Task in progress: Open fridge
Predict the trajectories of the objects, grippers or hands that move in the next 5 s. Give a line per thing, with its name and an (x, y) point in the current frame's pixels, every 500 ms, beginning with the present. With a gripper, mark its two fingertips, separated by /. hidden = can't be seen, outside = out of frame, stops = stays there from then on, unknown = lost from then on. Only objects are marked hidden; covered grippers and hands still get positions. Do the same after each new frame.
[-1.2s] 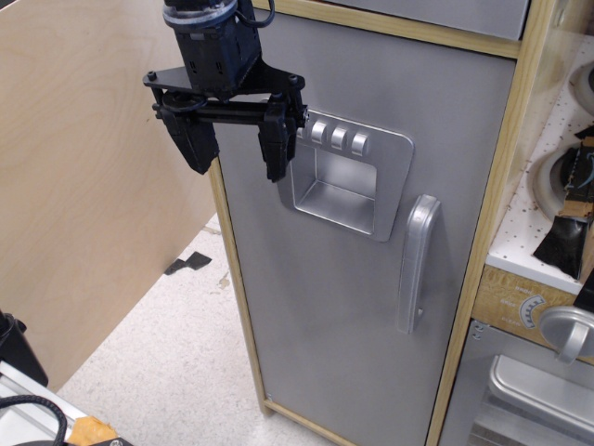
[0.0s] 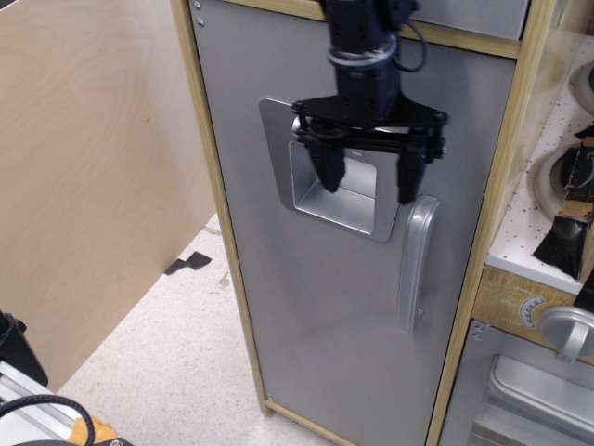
grey toy fridge door: (347, 223) (347, 223) (347, 223) (347, 223) (347, 224) (336, 234) (327, 242) (325, 243) (325, 243) (324, 244) (308, 250)
black robot gripper: (332, 191)/(406, 203) (356, 216)/(428, 232) (374, 225)/(442, 243) (387, 238)/(438, 256) (397, 245)/(429, 256) (361, 287)/(411, 298) (368, 322)/(438, 337) (445, 343)/(534, 367) (489, 317)/(574, 352) (455, 264)/(529, 301) (413, 260)/(489, 293)

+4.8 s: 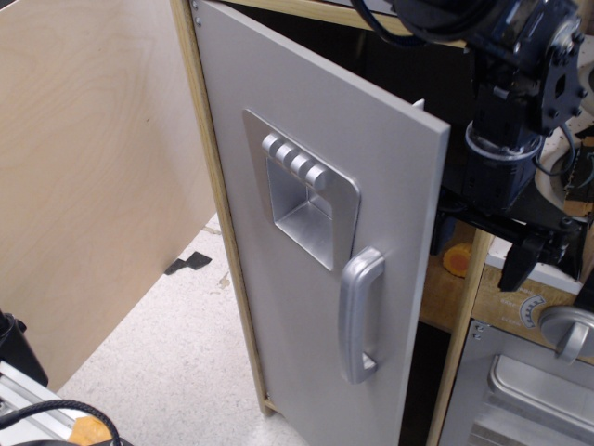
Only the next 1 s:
grey toy fridge door: (320, 245) (289, 256) (260, 264)
black robot gripper: (434, 256)/(506, 291) (381, 267)/(464, 296) (299, 221)/(373, 246)

